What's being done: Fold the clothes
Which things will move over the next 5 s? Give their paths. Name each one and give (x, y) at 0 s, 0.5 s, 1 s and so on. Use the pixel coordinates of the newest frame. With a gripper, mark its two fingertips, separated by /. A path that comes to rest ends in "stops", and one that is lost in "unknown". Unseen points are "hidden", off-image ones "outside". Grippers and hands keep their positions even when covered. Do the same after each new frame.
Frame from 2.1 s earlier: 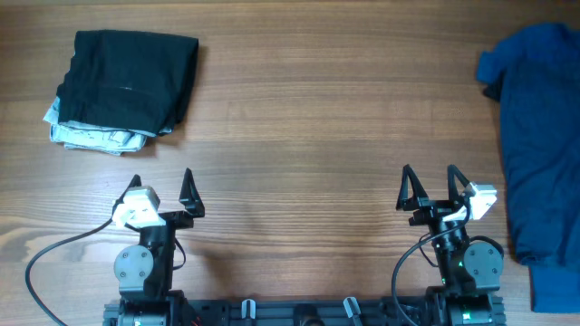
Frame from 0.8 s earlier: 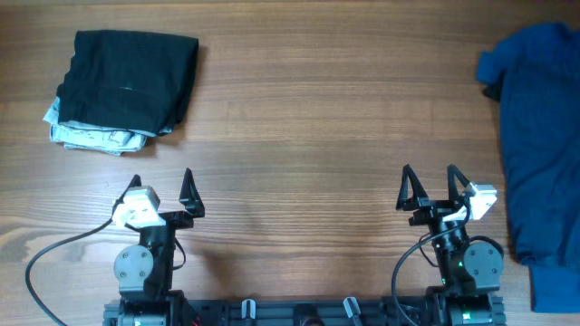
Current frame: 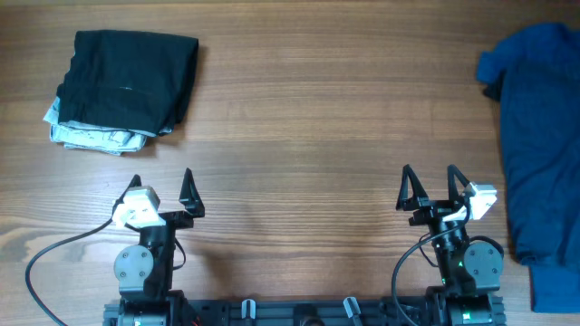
robot's right gripper: (408, 167)/(448, 167) (408, 167)/(448, 167) (408, 168)/(447, 169) (434, 130)/(484, 131) (461, 50)/(518, 60) (497, 55)/(543, 70) (497, 62)/(533, 75) (497, 57)/(528, 68) (503, 61)/(527, 68) (502, 68)/(521, 75) (513, 71)/(513, 71)

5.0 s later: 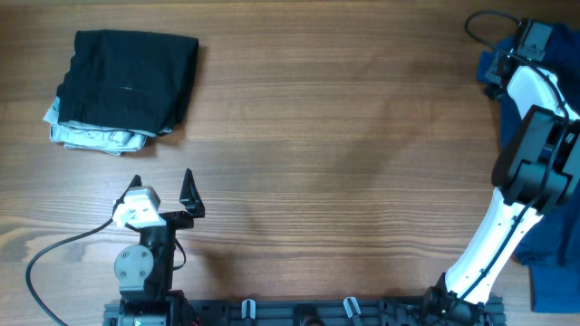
navy blue shorts: (549, 163) (549, 163) (549, 163) (549, 163) (549, 163) (550, 162) (529, 161) (456, 159) (347, 151) (338, 157) (335, 158)
robot's right gripper: (513, 71)/(513, 71) (534, 43)/(540, 45) (516, 46)/(535, 55) (504, 57)/(523, 65) (506, 59)/(520, 66) (515, 63)/(515, 63) (543, 36)/(543, 36) (339, 55)/(339, 55) (214, 151)/(214, 151) (210, 166)/(211, 166) (242, 117)/(264, 108)

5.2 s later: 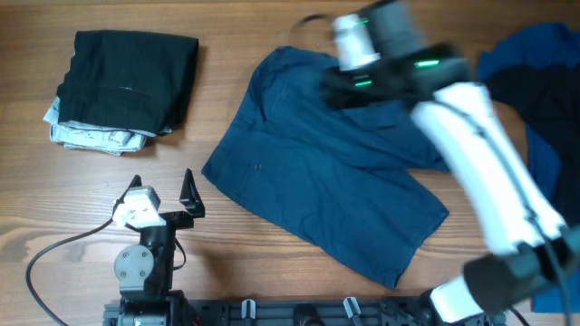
robot's right gripper: (322, 92)/(349, 89) (469, 108)/(493, 119) (450, 136)/(468, 148) (437, 142)/(452, 154) (437, 142)/(452, 153) (435, 143)/(449, 155) (445, 137)/(448, 140) (451, 132)/(465, 143) (449, 136)/(464, 146) (449, 136)/(463, 148) (442, 142)/(456, 156)

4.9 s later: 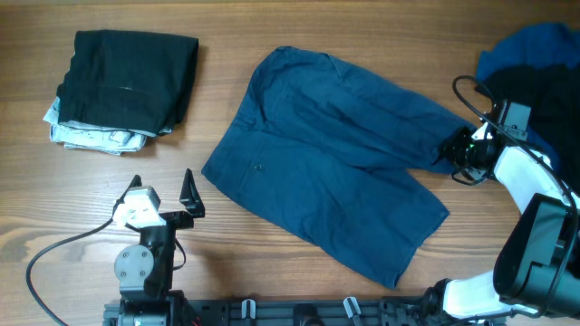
robot's right gripper: (441, 146)/(455, 159) (441, 137)/(446, 143) (460, 112)/(460, 113) (483, 91)/(483, 91) (467, 83)/(479, 89) (463, 101)/(503, 123) (447, 141)/(464, 149) (449, 154)/(449, 154) (458, 162)/(458, 162) (455, 145)/(471, 155) (439, 156)/(454, 166)

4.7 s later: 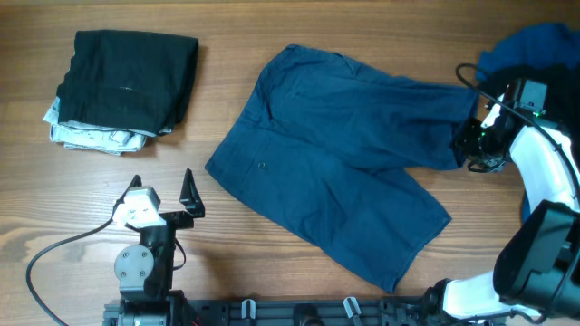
robot's right gripper: (451, 144)/(468, 155) (443, 163)/(444, 163) (454, 154)/(454, 154) (461, 152)/(467, 156) (446, 151)/(456, 159) (443, 144)/(443, 144) (459, 132)/(459, 132) (458, 139)/(458, 139) (473, 166)/(474, 167) (467, 128)/(467, 129) (455, 137)/(457, 138)

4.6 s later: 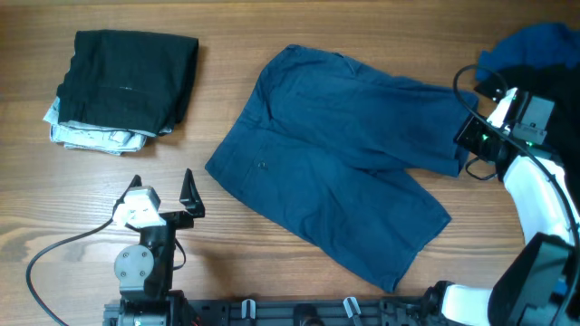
navy blue shorts: (340, 156) (340, 156) (340, 156) (340, 156) (340, 156) (340, 156) (337, 154) (322, 145) (313, 139) stops
robot's left gripper: (139, 176)/(186, 170) (139, 176)/(186, 170) (143, 168)/(191, 167) (143, 112)/(195, 118) (217, 33)/(243, 33) (295, 61)/(295, 61) (280, 77)/(280, 77) (234, 73)/(234, 73) (213, 45)/(227, 38) (230, 17)/(251, 10) (236, 42)/(260, 36)
robot's right gripper: (465, 130)/(466, 130) (456, 132)/(461, 135) (475, 83)/(516, 103) (474, 87)/(515, 108) (473, 87)/(515, 108) (473, 87)/(515, 108) (473, 87)/(515, 108) (473, 87)/(515, 108) (473, 87)/(515, 108) (473, 87)/(515, 108) (473, 91)/(509, 118)

